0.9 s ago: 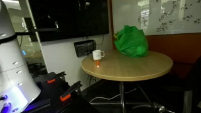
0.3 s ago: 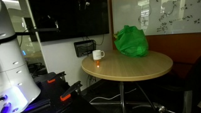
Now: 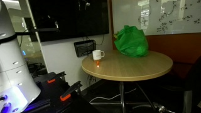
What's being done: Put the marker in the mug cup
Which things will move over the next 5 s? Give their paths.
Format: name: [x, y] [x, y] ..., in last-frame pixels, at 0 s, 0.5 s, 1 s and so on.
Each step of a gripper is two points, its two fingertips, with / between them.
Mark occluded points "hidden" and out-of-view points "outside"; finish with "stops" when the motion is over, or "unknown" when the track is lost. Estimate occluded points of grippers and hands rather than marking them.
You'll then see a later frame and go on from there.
orange marker: [98, 64] [98, 64] [98, 64] [98, 64] [98, 64] [98, 64] [98, 64] [98, 64] [98, 61] [98, 56] [97, 50]
gripper: [88, 11]/[82, 11] [97, 26]/[88, 27] [97, 41]/[87, 42] [97, 44]/[87, 45] [98, 50]/[88, 52] [99, 58]/[90, 59] [101, 60]/[93, 61] [101, 62]/[95, 63] [99, 63]/[97, 63] [99, 57]/[97, 58] [98, 48]/[96, 49]

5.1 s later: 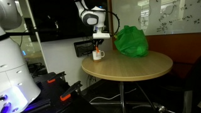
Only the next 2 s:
orange marker: [97, 50] [96, 47] [96, 49] [95, 52] [95, 53]
gripper: [98, 47]/[96, 47] [96, 44]/[94, 44] [95, 45]/[94, 45] [95, 47]/[93, 48] [97, 46]/[91, 47]

